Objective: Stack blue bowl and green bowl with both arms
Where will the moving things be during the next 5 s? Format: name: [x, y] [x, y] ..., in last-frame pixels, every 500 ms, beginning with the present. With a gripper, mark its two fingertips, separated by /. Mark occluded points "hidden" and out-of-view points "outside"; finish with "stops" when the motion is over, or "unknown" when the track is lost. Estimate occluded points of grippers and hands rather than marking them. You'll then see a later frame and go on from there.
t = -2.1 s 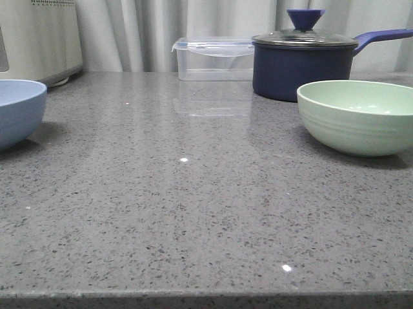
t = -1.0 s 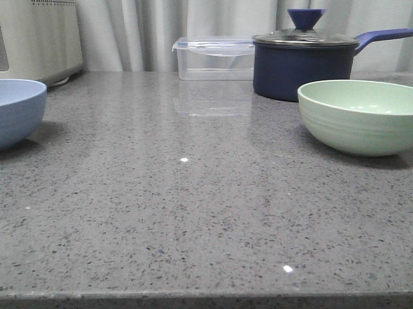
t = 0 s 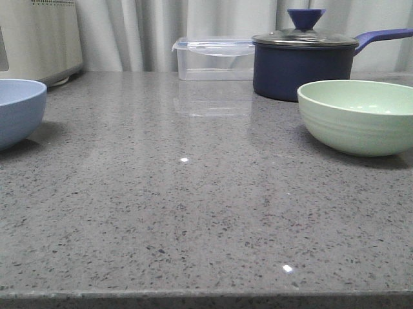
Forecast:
green bowl: [359, 118] [359, 118] [359, 118] [358, 115] [356, 110] [355, 105] [304, 105] [241, 106] [202, 110] [201, 114] [201, 114]
robot's right gripper: outside outside outside outside outside outside [307, 62]/[309, 63] [253, 87]/[256, 87] [249, 84]/[256, 85] [245, 69]/[261, 72] [283, 74]/[298, 76]

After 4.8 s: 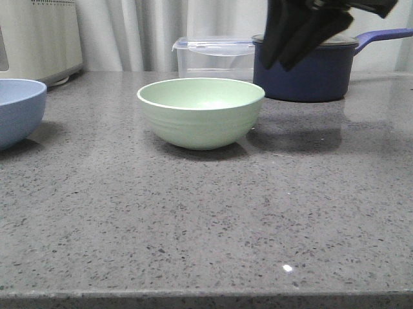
blue bowl: [18, 114] [18, 114] [18, 114] [18, 114] [18, 114] [18, 114] [18, 114] [23, 62] [111, 31] [185, 58] [202, 71]
robot's left gripper: outside outside outside outside outside outside outside outside outside [160, 18]/[162, 17] [171, 26]/[173, 26]
robot's right gripper: [266, 57]/[283, 60] [283, 92]/[288, 93] [276, 120]/[281, 120] [268, 115]/[273, 116] stops

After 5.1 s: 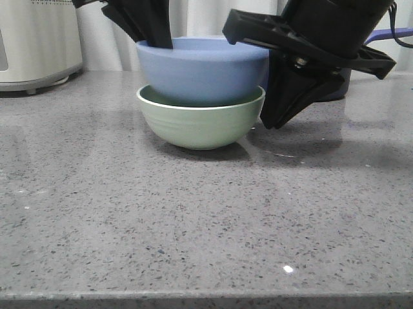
blue bowl: [203, 73] [201, 89] stops
robot's left gripper: [171, 26]/[174, 25] [162, 28]/[184, 23] outside outside outside outside outside outside outside outside outside
robot's right gripper: [268, 115]/[273, 116] [268, 115]/[273, 116] [281, 98]/[286, 99] [393, 68]/[399, 68] outside outside outside outside stops

